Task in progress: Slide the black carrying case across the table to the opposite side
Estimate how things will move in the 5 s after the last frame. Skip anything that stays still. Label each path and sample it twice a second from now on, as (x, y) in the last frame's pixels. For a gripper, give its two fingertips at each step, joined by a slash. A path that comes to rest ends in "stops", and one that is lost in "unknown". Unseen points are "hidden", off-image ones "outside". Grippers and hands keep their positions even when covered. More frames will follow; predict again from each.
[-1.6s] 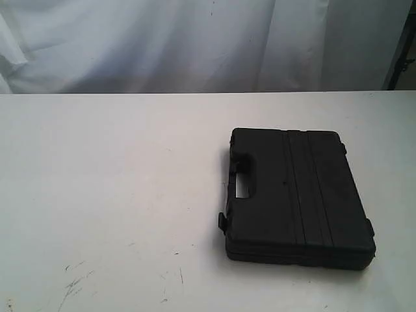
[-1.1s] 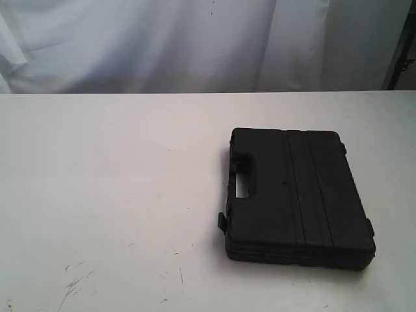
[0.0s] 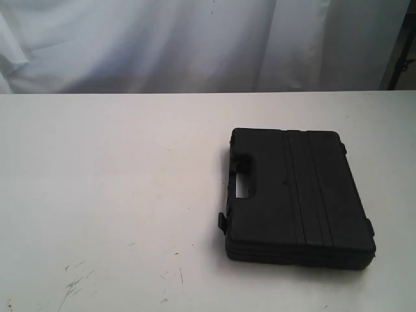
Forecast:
black carrying case: (296, 198) (296, 198) (296, 198) (296, 198) (296, 198) (296, 198) (296, 198) (296, 198) (296, 198) (296, 198) (281, 197)
robot's right gripper: outside outside (369, 144)/(369, 144) (367, 133)/(367, 133) (337, 125)/(337, 125) (281, 153)/(281, 153) (239, 159)/(239, 159) (237, 174)/(237, 174) (226, 181)/(244, 183) (227, 188)/(236, 189) (216, 192)/(225, 192)

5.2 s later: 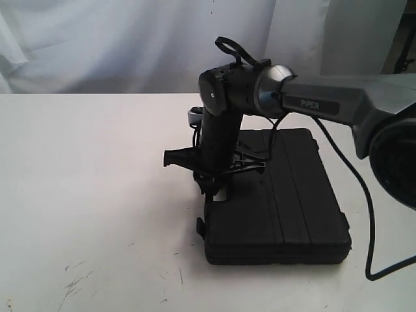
black carrying case: (271, 197) (245, 200) (217, 202) (202, 200) (192, 197) (188, 194) stops
robot's right gripper: (202, 192)/(211, 192) (179, 194)/(188, 195) (149, 198)/(159, 199) (136, 190)/(145, 192) (126, 185)/(136, 187) (127, 178)/(137, 181) (126, 178)/(143, 181) (147, 118)/(149, 118) (151, 69)/(151, 69) (189, 67)/(189, 67) (216, 36)/(216, 36)

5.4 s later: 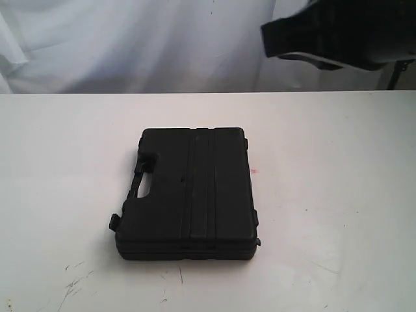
robot's right gripper: (285, 43)/(285, 43) outside outside outside outside outside outside stops

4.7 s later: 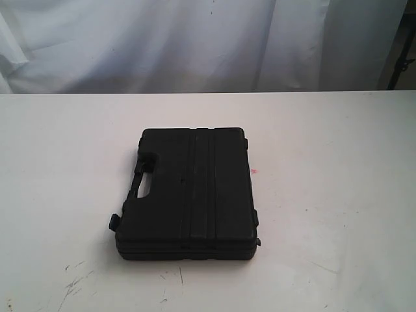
black carrying case: (189, 194) (189, 194) (189, 194) (189, 194) (189, 194) (189, 194) (189, 194) (189, 194) (189, 194) (185, 195) (173, 196)
robot's left gripper: outside outside outside outside outside (33, 145)/(33, 145) (105, 155)/(106, 154) (122, 177)/(145, 177) (128, 186)/(150, 186) (135, 189)/(144, 189) (124, 191)/(133, 191)

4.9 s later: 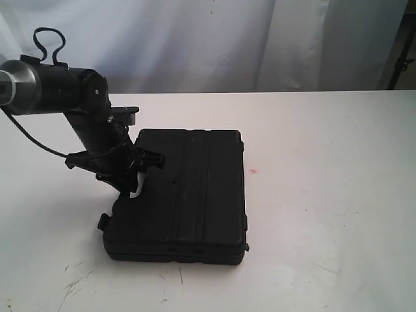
black carrying case: (180, 196) (147, 197) (114, 198) (105, 197) (95, 196) stops
robot's left gripper: (128, 190)/(137, 190) (93, 194)/(102, 194) (64, 195)/(73, 195) (47, 194)/(55, 194) (43, 193)/(52, 194) (28, 191)/(56, 193) (36, 131)/(37, 131) (28, 115)/(28, 115) (4, 167)/(4, 167) outside outside

